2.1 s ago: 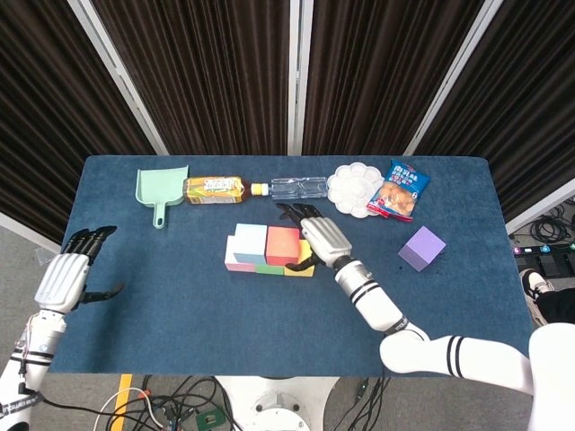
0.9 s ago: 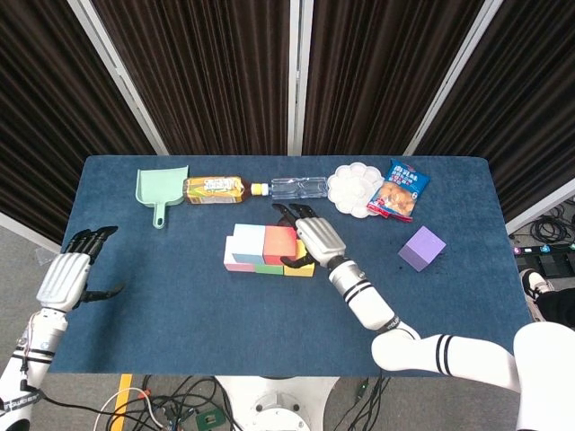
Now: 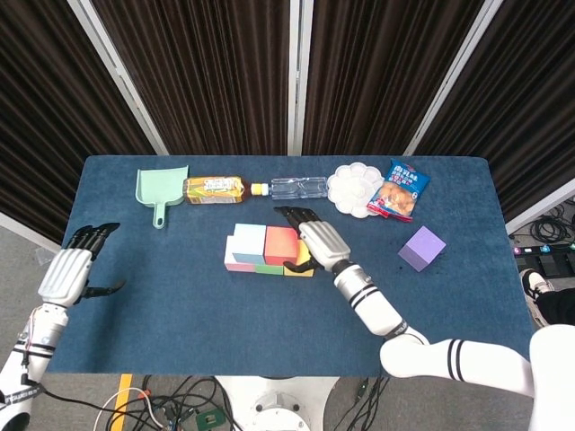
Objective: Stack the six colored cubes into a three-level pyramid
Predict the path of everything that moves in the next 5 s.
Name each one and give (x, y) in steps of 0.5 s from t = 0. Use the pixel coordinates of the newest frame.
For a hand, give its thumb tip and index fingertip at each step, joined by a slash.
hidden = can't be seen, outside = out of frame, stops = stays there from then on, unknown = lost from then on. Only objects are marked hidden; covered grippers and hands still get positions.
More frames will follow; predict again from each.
left hand: (126, 281)/(120, 224) (162, 261)/(169, 206) (192, 248)/(208, 195) (210, 246)/(229, 195) (218, 246)/(239, 197) (223, 248)/(245, 198) (226, 250)/(249, 201) (215, 249)/(237, 198) (173, 254)/(180, 196) (141, 270)/(139, 211) (133, 282)/(127, 223)
right hand: (284, 263)/(281, 214) (310, 268)/(304, 224) (319, 274)/(313, 235) (309, 280)/(303, 243) (305, 282)/(298, 246) (303, 283)/(296, 247) (305, 284)/(297, 247) (315, 277)/(307, 239) (349, 263)/(342, 219) (404, 259)/(390, 207) (426, 263)/(403, 213)

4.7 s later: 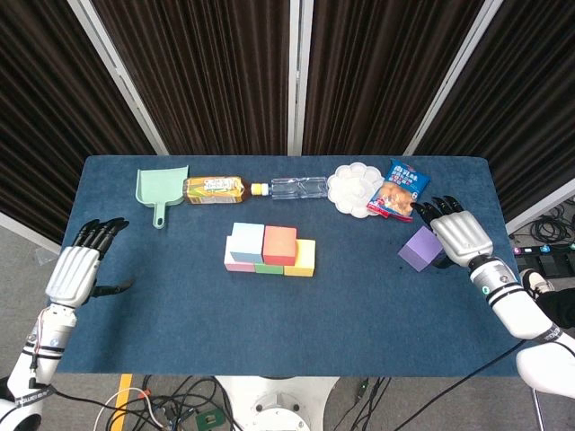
purple cube: (422, 249) (422, 249) (407, 251) (375, 256) (361, 258) (361, 257) (353, 237) (298, 230) (267, 238) stops
left hand: (134, 280)/(129, 222) (132, 283)/(126, 224) (132, 285)/(124, 226) (131, 286)/(122, 227) stops
right hand: (429, 260)/(411, 205) (424, 265)/(398, 219) (409, 267)/(388, 232) (379, 274)/(356, 233) (367, 279)/(338, 233) (369, 269)/(339, 236) (369, 251)/(342, 215) (316, 243)/(286, 203) (279, 253)/(244, 211) (275, 255)/(234, 206) (279, 256)/(240, 201)

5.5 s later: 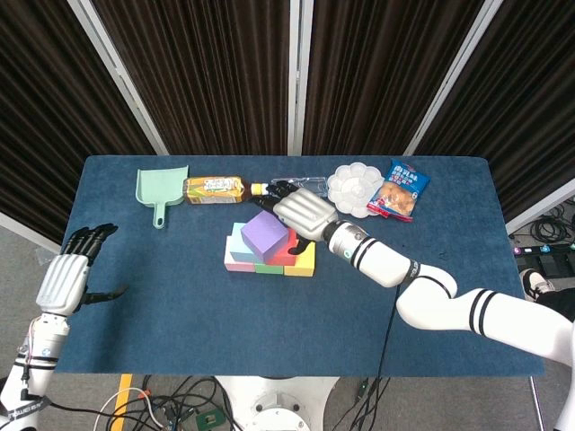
purple cube: (265, 236) (264, 237) (264, 232) (260, 228) (253, 233) (257, 232) (256, 233) (259, 230) (261, 226) (258, 233) (260, 232)
right hand: (289, 251)/(249, 198) (277, 250)/(236, 201) (273, 242)/(241, 196) (266, 242)/(243, 191) (261, 247)/(237, 196) (270, 251)/(242, 192) (274, 248)/(234, 201) (270, 244)/(236, 201) (268, 241)/(241, 193) (262, 249)/(243, 196) (263, 247)/(247, 193)

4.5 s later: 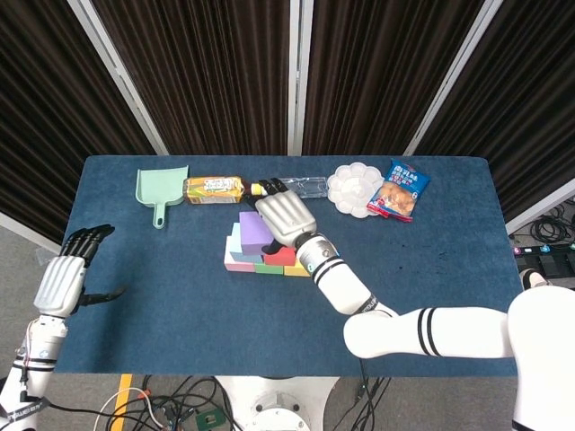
left hand: (125, 287)/(114, 228) (125, 288)/(115, 228) (125, 288)/(116, 228) (127, 286)/(117, 227) (127, 286)/(116, 226) (127, 286)/(116, 226) (126, 287)/(116, 227) (128, 286)/(121, 227) (140, 287)/(143, 235) (166, 290)/(178, 248) (185, 289)/(202, 247)
right hand: (262, 249)/(243, 197) (263, 247)/(247, 193) (264, 249)/(247, 192) (268, 248)/(249, 192) (267, 247)/(250, 190) (266, 248)/(249, 191) (265, 249)/(248, 192) (268, 251)/(250, 191) (298, 255)/(285, 202) (327, 265)/(319, 227) (326, 276)/(317, 246)

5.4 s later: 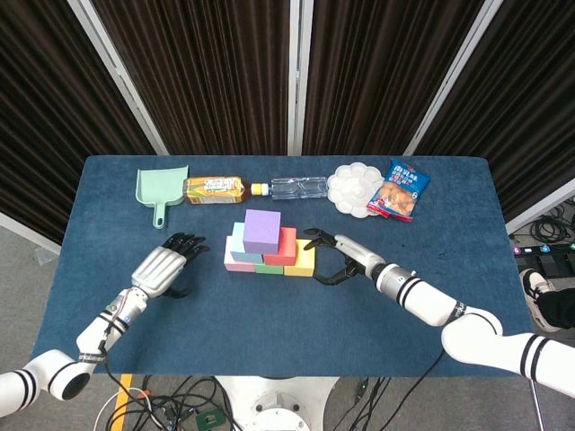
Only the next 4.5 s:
left hand: (192, 290)/(210, 249) (196, 289)/(215, 249) (204, 291)/(222, 250) (209, 291)/(227, 250) (212, 291)/(230, 250) (215, 291)/(231, 251) (216, 291)/(231, 251) (214, 292)/(231, 251) (192, 289)/(208, 246) (117, 281)/(112, 232)
right hand: (314, 276)/(304, 249) (313, 274)/(303, 247) (309, 274)/(299, 248) (306, 275)/(295, 249) (304, 275)/(294, 249) (304, 275)/(295, 249) (304, 275)/(295, 249) (309, 275)/(299, 249) (334, 265)/(325, 235) (401, 246)/(397, 204)

